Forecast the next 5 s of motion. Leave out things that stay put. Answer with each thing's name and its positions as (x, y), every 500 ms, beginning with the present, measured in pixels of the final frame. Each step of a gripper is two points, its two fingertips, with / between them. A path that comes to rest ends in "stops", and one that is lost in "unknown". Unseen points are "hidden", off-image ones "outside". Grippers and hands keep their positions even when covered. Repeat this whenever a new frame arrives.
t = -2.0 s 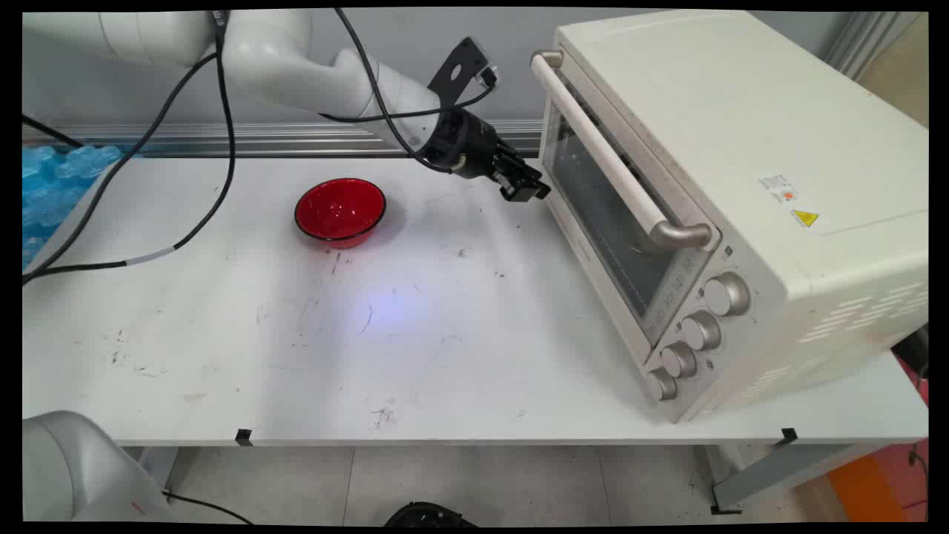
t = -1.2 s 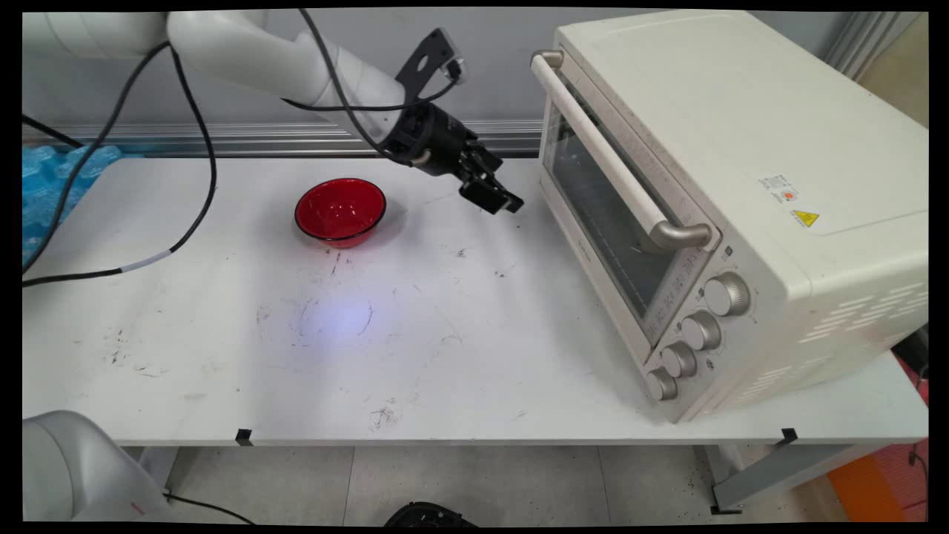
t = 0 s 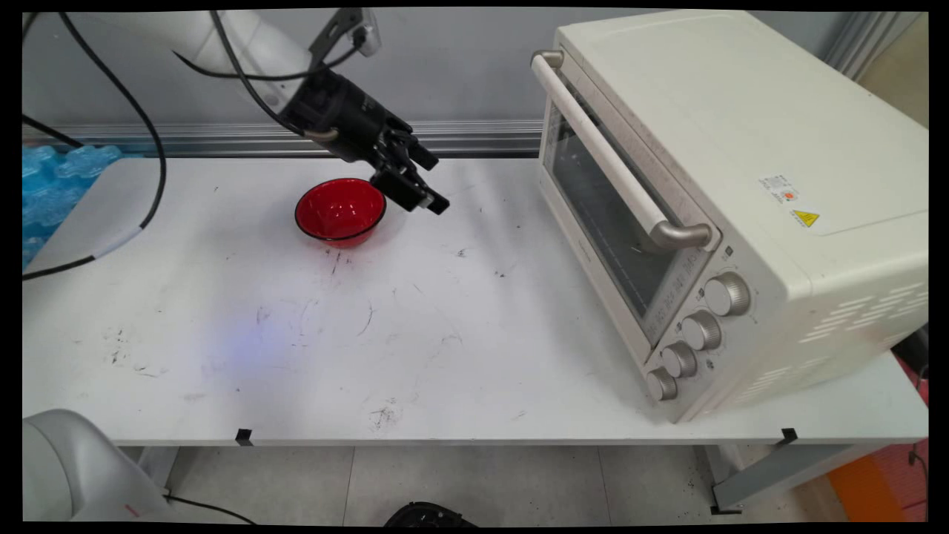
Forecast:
black robot gripper: (445, 208)/(434, 163) (434, 184)/(426, 139) (426, 162)/(420, 116) (439, 134)/(431, 89) (461, 113)/(449, 68) (502, 101)/(489, 61) (543, 89)/(529, 53) (582, 80)/(566, 49) (593, 86)/(575, 58) (603, 101)/(586, 74) (602, 117)/(586, 90)

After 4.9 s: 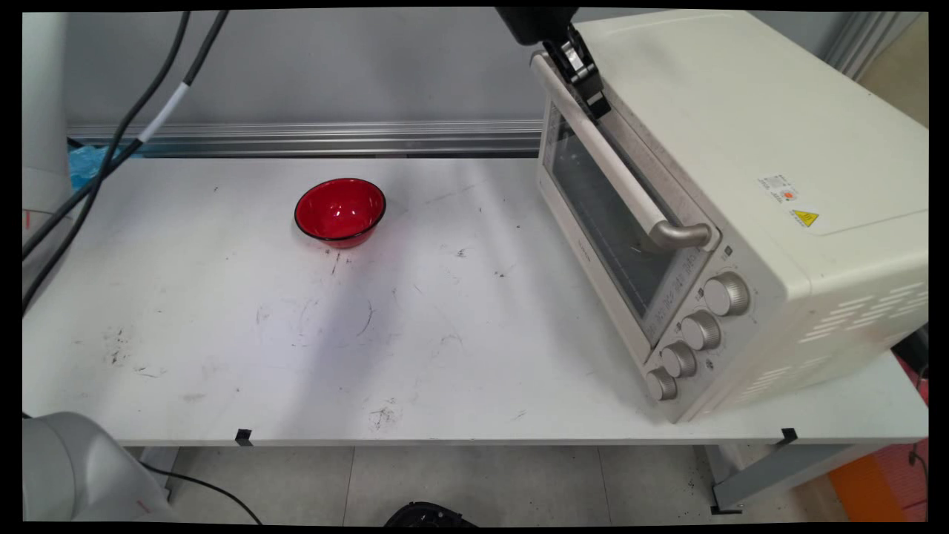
toaster oven door: (611, 196) (610, 196) (603, 198) (591, 204) (581, 208) (572, 212) (565, 216) (559, 220) (551, 225) (544, 229) (538, 234)
black robot gripper: (603, 114)/(587, 88) (600, 123)/(584, 96) (590, 132)/(574, 106) (568, 146)/(554, 120) (555, 160)/(541, 134) (543, 175)/(530, 147) (535, 187)/(522, 159) (528, 198)/(514, 170) (520, 210)/(508, 182) (513, 221)/(501, 193) (504, 232)/(492, 203)

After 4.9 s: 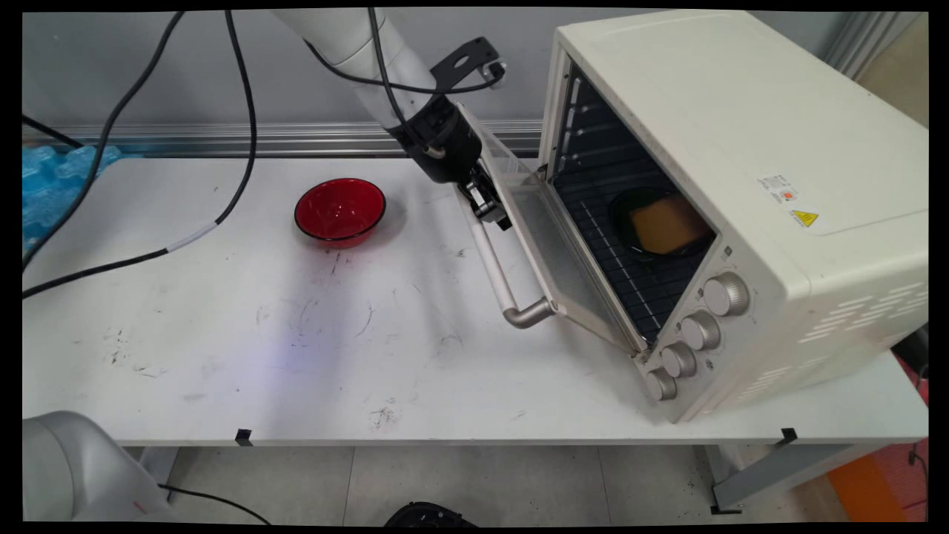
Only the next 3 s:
toaster oven door: (540, 233) (534, 238) (527, 244) (522, 250) (519, 255) (516, 259) (513, 262)
black robot gripper: (507, 228)/(495, 200) (496, 241)/(485, 212) (485, 253)/(474, 224) (474, 265)/(463, 235) (466, 271)/(457, 242) (459, 277)/(450, 247) (454, 281)/(445, 252)

